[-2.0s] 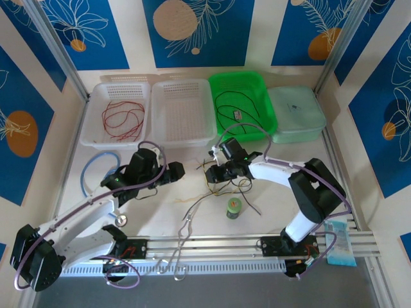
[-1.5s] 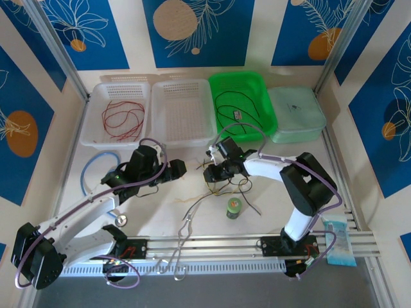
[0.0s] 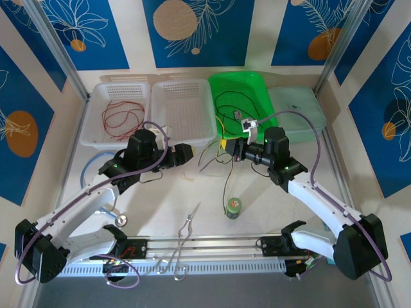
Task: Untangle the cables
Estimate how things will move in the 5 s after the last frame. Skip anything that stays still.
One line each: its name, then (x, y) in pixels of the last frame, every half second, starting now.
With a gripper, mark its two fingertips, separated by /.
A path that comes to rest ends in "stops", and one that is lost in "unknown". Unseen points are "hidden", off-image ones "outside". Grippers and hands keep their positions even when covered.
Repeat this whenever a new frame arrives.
yellow cable: (219, 142) (231, 121) (231, 120) (218, 139) (215, 126) (209, 128) (205, 132) (205, 132) (213, 141) (221, 151) (229, 160)
black cable: (217, 150) (225, 133) (232, 133) (222, 155) (219, 139) (215, 140) (211, 144) (211, 142) (216, 149) (222, 155) (227, 161)
yellow cable: (209, 168) (227, 160) (247, 153) (252, 165) (245, 163) stops
black cable: (228, 175) (233, 160) (252, 157) (257, 168) stops
robot's left gripper: (182, 155)/(194, 152) (187, 149)/(197, 146) (187, 148)/(198, 145) (190, 148)/(200, 146) (190, 139)/(198, 138) (199, 133)/(202, 133) (202, 133)/(204, 133) (202, 134)/(205, 134) (202, 134)/(203, 134) (193, 131)/(193, 131) (190, 136)/(190, 136)
robot's right gripper: (223, 141)/(224, 141) (233, 117)/(233, 117) (234, 116)/(235, 116) (223, 136)/(223, 136) (218, 117)/(218, 117) (209, 129)/(209, 128) (207, 130)/(207, 130) (207, 129)/(207, 129) (208, 128)/(208, 128) (212, 129)/(212, 129) (224, 126)/(224, 126)

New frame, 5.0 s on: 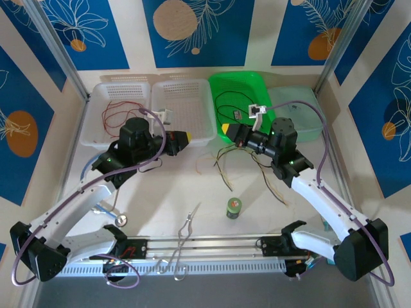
yellow cable: (229, 160) (229, 161) (230, 161) (230, 161) (229, 159) (227, 152) (221, 143) (211, 140) (208, 137) (211, 137) (212, 136)
black cable: (227, 161) (228, 162) (228, 162) (229, 163) (229, 161) (228, 151) (222, 140) (210, 137) stops
robot's left gripper: (190, 136)/(190, 136) (190, 146)/(197, 146) (191, 150)/(198, 150) (190, 152)/(197, 152) (189, 151)/(197, 151) (188, 148)/(197, 149) (203, 134)/(211, 132) (196, 114)/(206, 120) (203, 120)/(204, 121) (202, 120)/(202, 120) (201, 123)/(201, 123)
robot's right gripper: (224, 126)/(224, 126) (237, 143)/(245, 146) (234, 148)/(243, 149) (236, 143)/(245, 143) (240, 140)/(240, 140) (239, 134)/(239, 134) (232, 123)/(232, 122) (219, 120)/(219, 120) (212, 125)/(212, 125) (222, 116)/(228, 113) (215, 119)/(221, 124)

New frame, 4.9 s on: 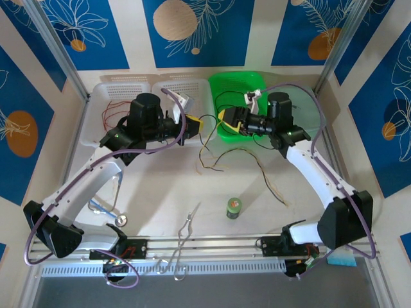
yellow cable: (212, 137) (215, 133) (241, 123) (249, 115) (250, 109) (247, 105) (241, 92) (234, 79) (235, 81) (229, 96) (231, 88)
black cable: (208, 138) (205, 135) (207, 135) (203, 133) (200, 132) (197, 130) (197, 125) (197, 118) (199, 111) (195, 99) (195, 110)
robot's left gripper: (202, 123)/(202, 123) (198, 125)/(198, 125) (188, 138)/(188, 138) (178, 145)/(178, 145) (173, 144)/(173, 144) (167, 147)/(167, 147) (171, 144)/(171, 144) (196, 143)/(196, 143) (186, 126)/(186, 126) (166, 90)/(167, 90) (173, 121)/(173, 121)
robot's right gripper: (219, 116)/(225, 121) (215, 121)/(215, 121) (253, 102)/(253, 102) (273, 96)/(273, 96) (283, 90)/(283, 91) (286, 85)/(286, 85) (283, 65)/(283, 65) (260, 54)/(260, 55) (274, 58)/(274, 58) (263, 70)/(263, 70) (267, 69)/(267, 69)

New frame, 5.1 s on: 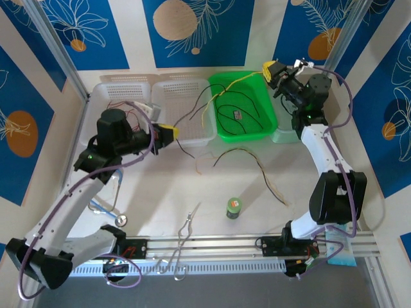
yellow cable: (232, 86) (236, 74) (254, 67) (269, 58) (275, 65) (249, 91) (223, 93) (211, 101) (198, 108) (190, 113) (189, 114)
black cable: (195, 112) (208, 124) (204, 124) (179, 139) (174, 140) (164, 120) (165, 119) (164, 125) (163, 131) (168, 132) (183, 125)
robot's left gripper: (178, 130)/(178, 130) (199, 157)/(199, 157) (185, 148)/(185, 148) (164, 149)/(164, 149) (156, 131)/(157, 131) (148, 107)/(148, 107) (144, 104)/(144, 104) (142, 112)/(142, 112) (143, 124)/(143, 124) (144, 122)/(144, 122) (157, 102)/(157, 102)
robot's right gripper: (265, 64)/(265, 64) (267, 38)/(267, 38) (282, 31)/(282, 31) (304, 27)/(304, 27) (316, 37)/(315, 37) (273, 57)/(273, 57) (230, 59)/(230, 59) (200, 66)/(200, 67) (190, 94)/(197, 97) (192, 81)/(202, 84) (207, 101)/(219, 95)

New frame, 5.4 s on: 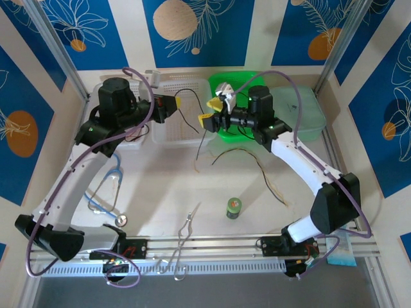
black cable: (194, 119) (211, 101) (228, 84) (236, 80) (236, 100) (236, 108) stops
robot's left gripper: (179, 100)/(179, 100) (184, 103)/(184, 103) (219, 116)/(223, 116) (214, 117)/(225, 117) (197, 126)/(209, 127) (185, 135)/(198, 136) (175, 156)/(189, 157) (154, 166)/(167, 163) (146, 172)/(157, 169) stops
robot's right gripper: (199, 117)/(208, 104) (215, 101)/(215, 101) (237, 77)/(237, 77) (247, 72)/(247, 72) (239, 109)/(247, 110) (242, 97)/(263, 93) (233, 161)/(246, 161) (205, 167)/(215, 166) (197, 169)/(201, 167) (197, 172)/(201, 169) (200, 171)/(200, 171)

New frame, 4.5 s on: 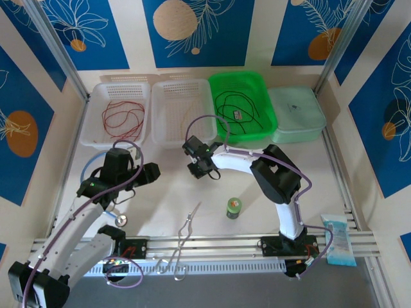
yellow cable: (244, 163) (245, 164) (250, 163) (254, 160) (254, 160) (254, 160) (253, 158) (242, 148) (228, 140) (216, 145) (214, 146)
black cable: (254, 167) (253, 168) (256, 168) (260, 167) (260, 167) (261, 167) (258, 167) (241, 161) (222, 150) (215, 144) (214, 142)
robot's left gripper: (145, 174)/(157, 170) (145, 172)/(157, 168) (150, 160)/(160, 157) (187, 146)/(195, 144) (216, 145)/(222, 143) (228, 148)/(234, 146) (234, 147)/(234, 147) (220, 138)/(220, 138) (202, 121)/(203, 121) stops
robot's right gripper: (197, 172)/(201, 169) (200, 171)/(200, 171) (212, 149)/(212, 149) (226, 137)/(226, 137) (228, 134)/(228, 134) (228, 134)/(228, 134) (231, 133)/(231, 133) (264, 121)/(264, 121) (281, 112)/(281, 112) (229, 137)/(243, 126) (211, 128)/(223, 112)

